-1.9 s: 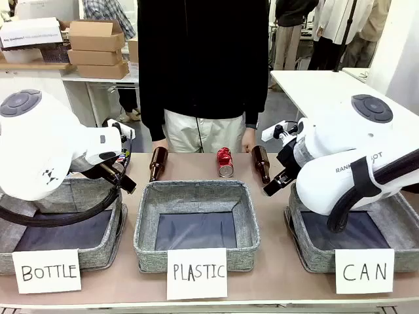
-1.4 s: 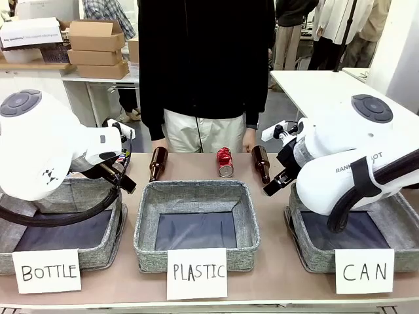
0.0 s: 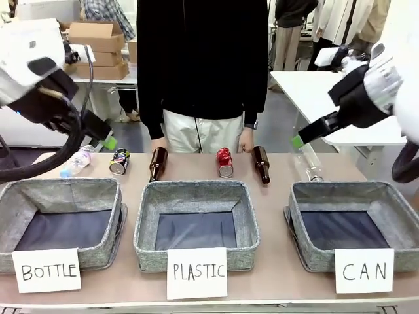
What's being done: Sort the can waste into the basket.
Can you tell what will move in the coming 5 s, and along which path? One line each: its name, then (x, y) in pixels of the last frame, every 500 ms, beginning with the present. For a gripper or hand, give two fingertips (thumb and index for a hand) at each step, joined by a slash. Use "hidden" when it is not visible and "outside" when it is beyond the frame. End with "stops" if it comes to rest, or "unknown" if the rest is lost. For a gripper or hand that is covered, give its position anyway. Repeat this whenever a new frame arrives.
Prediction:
brown glass bottle: (158, 164) (158, 164) (158, 164) (158, 164) (185, 86) (175, 39) (103, 129) (65, 216) (73, 229) stops
hand on the left: (166, 151)/(161, 158) (166, 151)/(161, 158) (162, 133)/(158, 136) (171, 164)/(156, 166) (194, 88)/(184, 87) (184, 47)/(168, 39) (118, 129)/(95, 127) (82, 209)/(49, 216) (101, 163)/(80, 171) (165, 153)/(159, 158) (156, 155)/(150, 161)
robot's left gripper: (111, 147)/(83, 139) (52, 86)/(53, 111) (25, 57)/(43, 101) (13, 54)/(33, 99) stops
robot's right gripper: (321, 133)/(295, 143) (346, 129)/(343, 107) (380, 128)/(392, 87) (375, 130)/(387, 91) (342, 131)/(339, 99) (284, 149)/(261, 136) (284, 140)/(261, 127) (248, 150)/(224, 141) (233, 156)/(210, 148) (232, 167)/(209, 163) (228, 169)/(213, 168)

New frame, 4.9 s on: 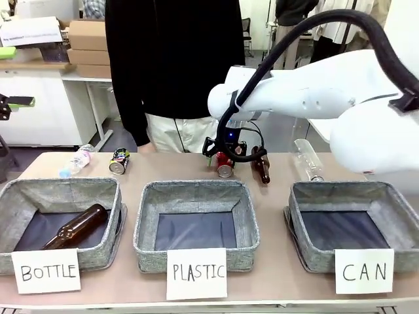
crushed red can: (225, 162) (224, 162) (223, 162) (232, 142) (261, 132) (306, 155) (321, 166) (339, 196) (358, 226) (352, 234) (352, 234)
small plastic bottle with pink label and blue cap: (78, 162) (78, 162) (78, 162) (87, 145) (129, 89) (193, 13) (185, 53) (185, 139) (185, 225) stops
hand on the left: (156, 156)/(150, 162) (158, 153)/(151, 159) (116, 148)/(104, 152) (99, 139)/(78, 139) (141, 90)/(121, 87) (200, 11)/(193, 9) (197, 39)/(183, 42) (187, 68)/(180, 75) (178, 97)/(177, 107) (160, 154)/(155, 161) (157, 156)/(151, 162)
hand on the right: outside outside (237, 150)/(242, 153) (236, 150)/(241, 153) (235, 152)/(241, 154) (236, 152)/(241, 154) (238, 152)/(243, 154) (238, 151)/(243, 154) (238, 151)/(243, 154) (229, 151)/(234, 154) (228, 152)/(232, 154)
robot's right gripper: (229, 169)/(211, 167) (224, 172)/(219, 172) (228, 173)/(219, 172) (228, 160)/(216, 159) (276, 141)/(264, 139) (306, 167)/(294, 164) (341, 184)/(328, 183) (381, 216)/(365, 214) (384, 212)/(361, 210) (388, 208)/(357, 205) (360, 159)/(338, 133)

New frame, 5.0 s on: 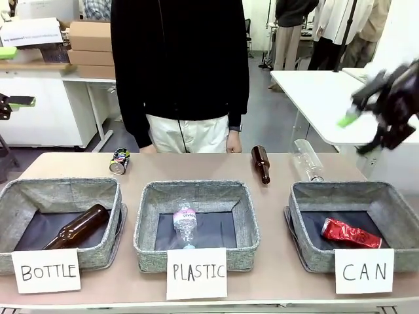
brown glass bottle: (261, 164) (261, 164) (261, 164) (258, 164) (240, 119) (218, 63) (203, 29) (190, 23) (169, 33) (123, 108) (76, 184)
hand on the left: (157, 156)/(151, 162) (158, 155)/(152, 162) (166, 155)/(160, 161) (167, 154)/(161, 160) (167, 154)/(161, 160) (167, 154)/(162, 160) (169, 140)/(165, 147) (174, 71)/(178, 80) (177, 22)/(186, 33) (170, 55)/(177, 65) (164, 88)/(168, 96)
hand on the right: (228, 152)/(232, 154) (229, 151)/(234, 154) (243, 135)/(254, 140) (247, 153)/(263, 159) (235, 112)/(244, 122) (220, 54)/(217, 70) (213, 23)/(204, 43) (215, 42)/(208, 62) (218, 64)/(214, 83) (222, 98)/(221, 111) (227, 132)/(229, 138)
robot's left gripper: (15, 55)/(35, 99) (15, 55)/(35, 99) (15, 55)/(35, 99) (15, 55)/(35, 99) (38, 80)/(43, 115) (80, 123)/(62, 135) (20, 76)/(23, 104) outside outside outside outside
robot's right gripper: (360, 159)/(338, 133) (351, 111)/(355, 63) (357, 118)/(355, 72) stops

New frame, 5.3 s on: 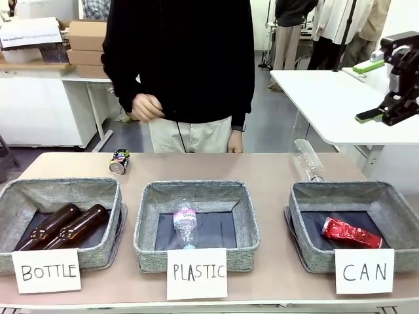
black and lime Pepsi can: (120, 162) (120, 162) (120, 162) (120, 162) (120, 162) (120, 162) (119, 161) (116, 159) (94, 133) (37, 122) (28, 123)
small plastic bottle with pink label and blue cap: (185, 225) (185, 225) (185, 225) (185, 225) (185, 225) (185, 225) (185, 225) (185, 225) (185, 225) (185, 225) (172, 225)
large clear plastic bottle: (308, 162) (308, 162) (308, 162) (308, 162) (308, 162) (304, 162) (276, 127) (221, 42) (201, 112) (203, 204) (204, 225)
hand on the left: (160, 107)/(163, 115) (158, 129)/(157, 136) (156, 150)/(151, 157) (159, 154)/(153, 161) (166, 153)/(160, 160) (169, 153)/(163, 160) (169, 153)/(163, 160) (168, 153)/(162, 160) (165, 153)/(160, 160) (162, 152)/(156, 159) (161, 153)/(155, 159)
hand on the right: (229, 152)/(234, 154) (228, 152)/(233, 154) (226, 152)/(231, 154) (228, 152)/(233, 153) (242, 143)/(252, 145) (272, 143)/(291, 142) (267, 126)/(280, 126) (231, 42)/(225, 54) (209, 104)/(220, 124) (205, 183)/(226, 204) (223, 139)/(235, 147)
robot's left gripper: outside (90, 109)/(67, 116) (114, 151)/(90, 153) (119, 162)/(97, 164) (129, 163)/(108, 162) (131, 171)/(114, 169) (125, 170)/(115, 169) (124, 169)/(115, 168) (113, 147)/(103, 148) (35, 130)/(27, 136) (27, 136)/(20, 142)

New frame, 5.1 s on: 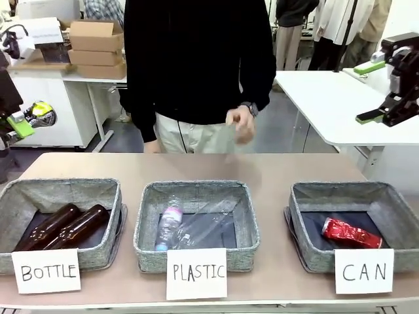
black and lime Pepsi can: (29, 124) (207, 124) (320, 170) (350, 197) (361, 203) (367, 190) (350, 217) (336, 239) stops
hand on the left: (160, 153)/(155, 160) (158, 155)/(152, 162) (156, 155)/(150, 162) (159, 155)/(153, 162) (162, 155)/(156, 162) outside outside outside (168, 154)/(162, 160) stops
hand on the right: (228, 124)/(238, 130) (229, 147)/(234, 150) (227, 153)/(232, 155) outside outside outside outside outside (236, 151)/(241, 154) stops
robot's left gripper: (32, 137)/(25, 143) (214, 141)/(209, 144) (332, 180)/(325, 181) (365, 227)/(355, 221) (363, 229)/(355, 224) (375, 205)/(365, 197) (372, 205)/(355, 190) (359, 195)/(339, 179) (250, 120)/(229, 125) (120, 77)/(109, 106) (72, 77)/(77, 113)
robot's right gripper: (360, 117)/(357, 71) outside outside outside outside outside outside outside outside (321, 121)/(315, 76) (292, 116)/(280, 71)

